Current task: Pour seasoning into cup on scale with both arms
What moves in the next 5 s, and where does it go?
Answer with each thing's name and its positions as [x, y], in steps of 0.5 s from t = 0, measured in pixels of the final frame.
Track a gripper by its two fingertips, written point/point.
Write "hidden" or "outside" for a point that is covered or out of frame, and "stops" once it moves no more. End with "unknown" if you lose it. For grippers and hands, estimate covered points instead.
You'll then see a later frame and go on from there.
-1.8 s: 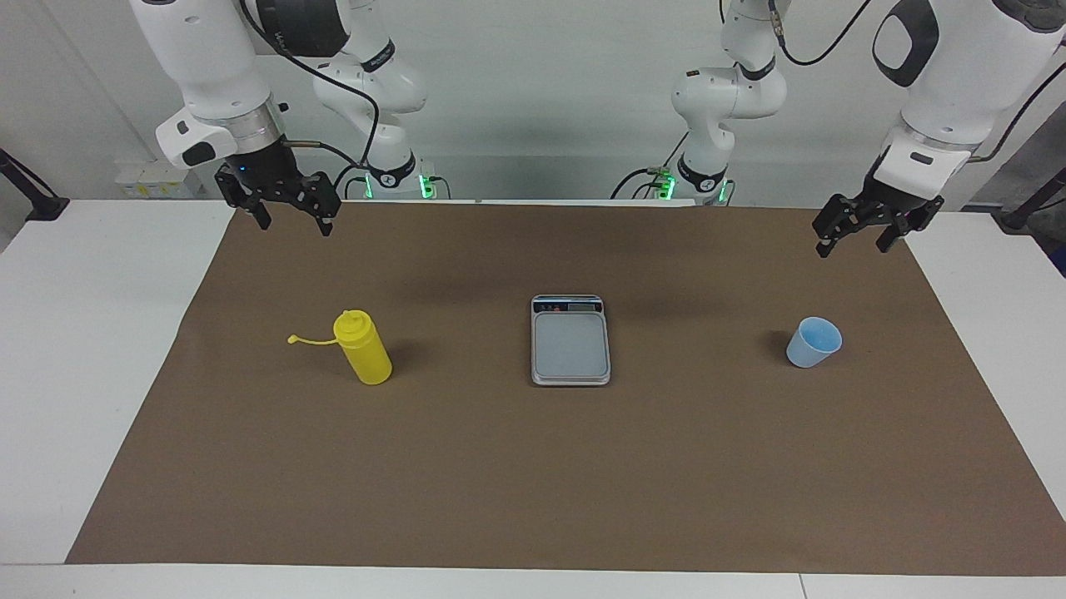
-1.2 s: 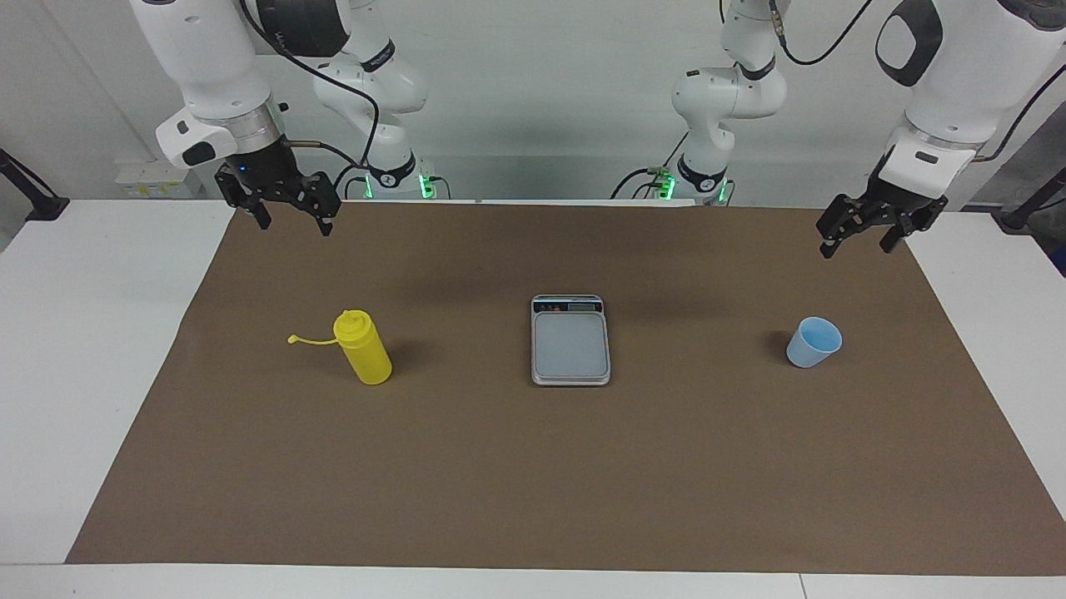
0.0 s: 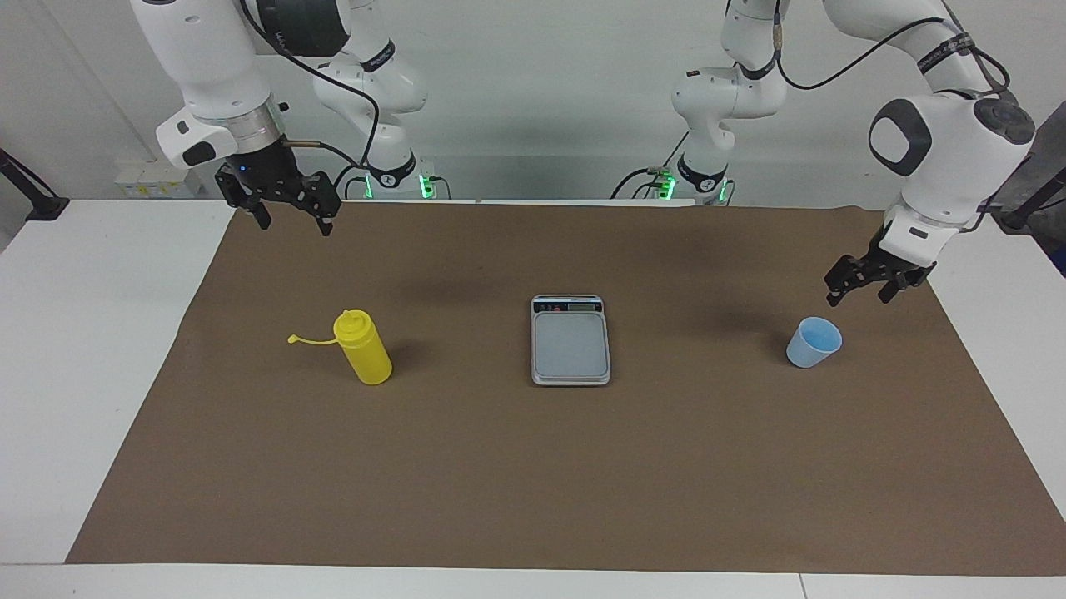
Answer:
blue plastic cup: [815, 341] [815, 341] [815, 341] [815, 341] [812, 340] [810, 339] [819, 347] [788, 355] [718, 345] [661, 336] [624, 335]
robot's left gripper: [835, 302]/[883, 298] [828, 322]/[872, 317] [817, 329]/[860, 324] [807, 340]/[848, 334] [817, 341]/[832, 339] [823, 341]/[826, 341] [834, 347]/[836, 347] [810, 356]/[812, 355] [730, 341]/[732, 340] [673, 330]/[674, 329] [628, 331]/[629, 330]

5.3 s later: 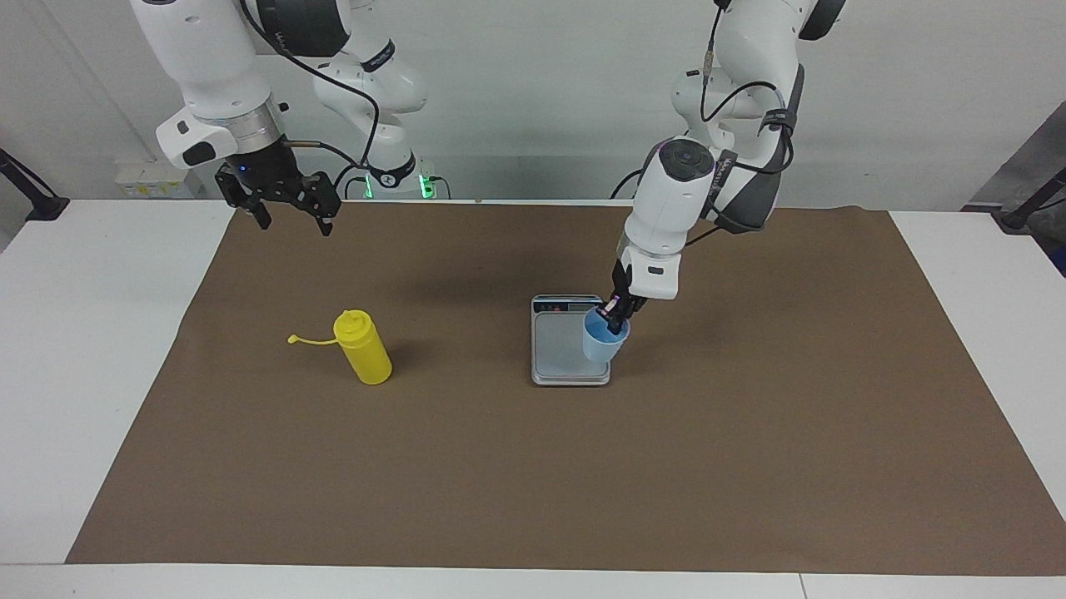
blue plastic cup: [605, 336] [590, 333] stops
robot's left gripper: [614, 333]/[616, 332] [600, 330]/[601, 329] [593, 332]/[595, 331] [587, 339]/[608, 324] [604, 321]/[628, 302] [660, 309]/[690, 292] [784, 312]/[818, 301] [831, 295]/[868, 290] [817, 284]/[855, 279] [824, 255]/[872, 250] [821, 245]/[876, 240]
robot's right gripper: [268, 224]/[325, 231] [268, 224]/[325, 231] [268, 224]/[325, 231] [268, 224]/[325, 231] [271, 242]/[328, 248] [275, 266]/[330, 258] [283, 298]/[332, 277] [299, 320]/[339, 289] [314, 343]/[352, 309] [332, 359]/[368, 324] [347, 365]/[382, 331]

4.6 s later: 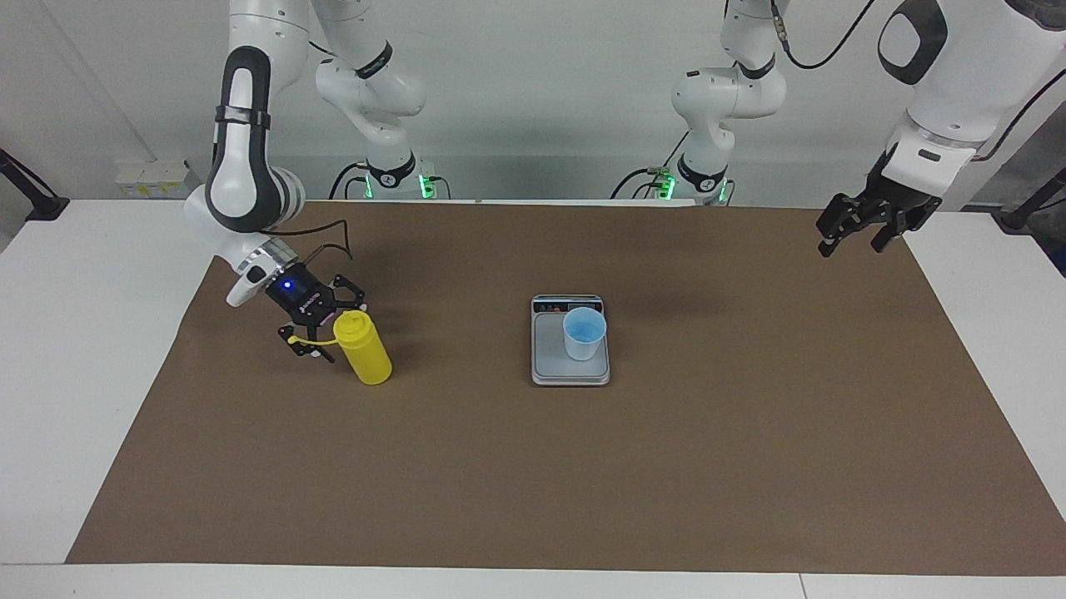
yellow squeeze bottle: [363, 346] [363, 346] [363, 347] [367, 351] [381, 349] [397, 343] [437, 330] [474, 312] [480, 306] [494, 323] [505, 332]
robot's right gripper: [337, 360]/[373, 326] [348, 366]/[384, 331] [355, 365]/[381, 340] [362, 367]/[384, 346] [375, 368]/[399, 347] [381, 363]/[405, 341] [428, 351]/[450, 329] [466, 329]/[483, 309] [463, 320]/[479, 302] [486, 339]/[498, 323] [503, 345]/[504, 331]

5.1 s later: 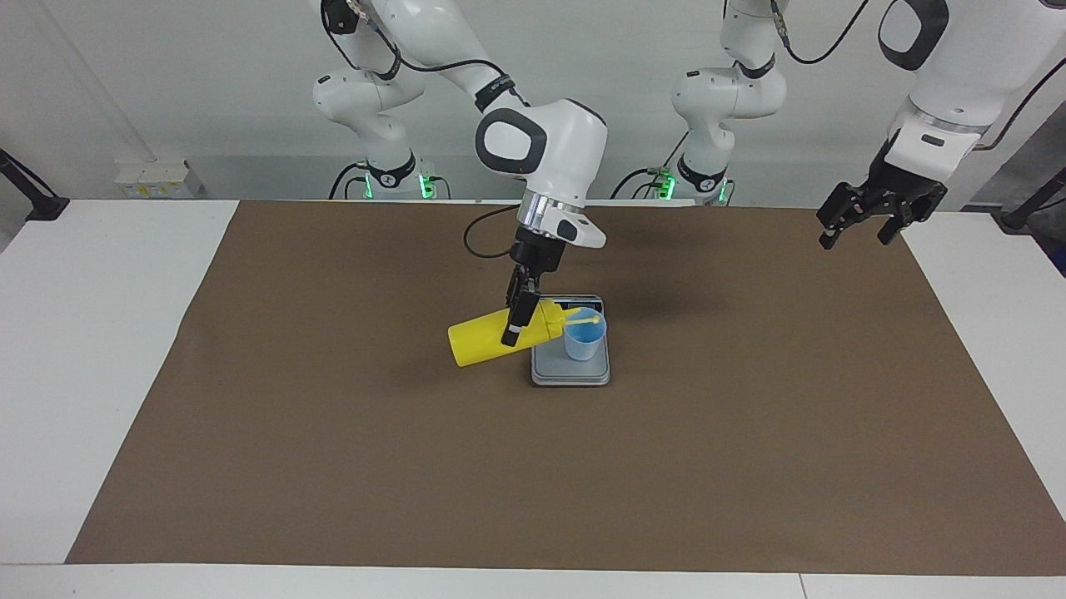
yellow squeeze bottle: [508, 333] [525, 338] [514, 341] [516, 340] [516, 339] [517, 339] [517, 335] [504, 319] [465, 303] [426, 300] [387, 311]
robot's right gripper: [507, 344]/[505, 332] [530, 347]/[518, 338] [520, 349]/[507, 343] [524, 348]/[510, 342] [524, 348]/[509, 342] [525, 347]/[510, 342] [523, 345]/[512, 341] [505, 327]/[506, 322] [456, 313]/[469, 307] [413, 310]/[434, 302] [371, 325]/[398, 313]

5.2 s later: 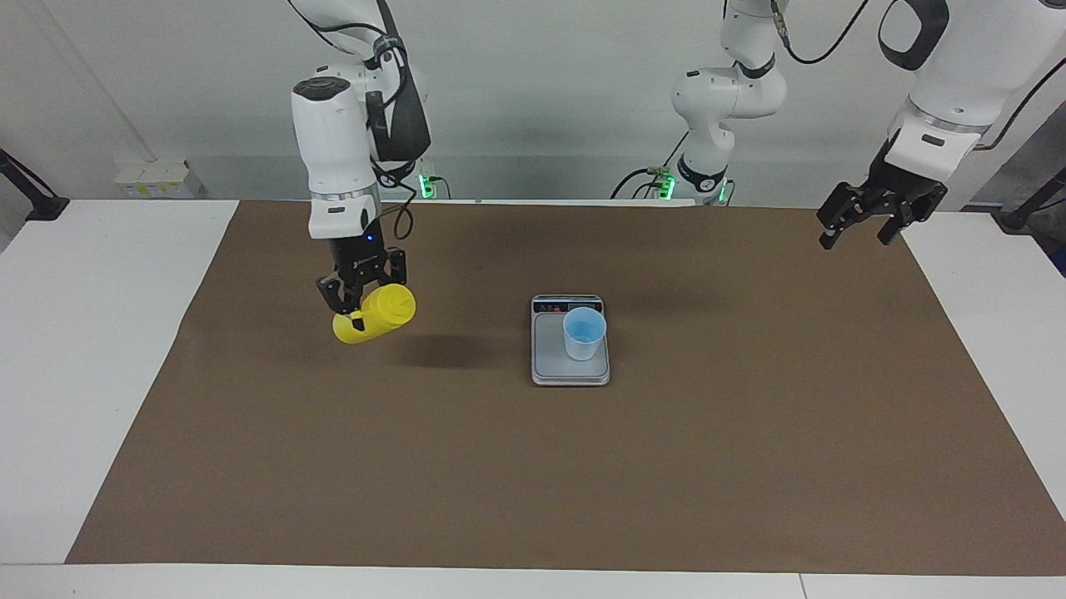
yellow squeeze bottle: [375, 314] [335, 329] [340, 347] stops
robot's right gripper: [358, 329]/[386, 314] [316, 345]/[343, 326] [331, 364]/[355, 345] [350, 363]/[373, 344] [337, 365]/[376, 334] [307, 361]/[346, 332] [270, 349]/[309, 321] [227, 333]/[274, 306] [236, 315]/[289, 286] [254, 279]/[316, 264] [264, 245]/[329, 247]

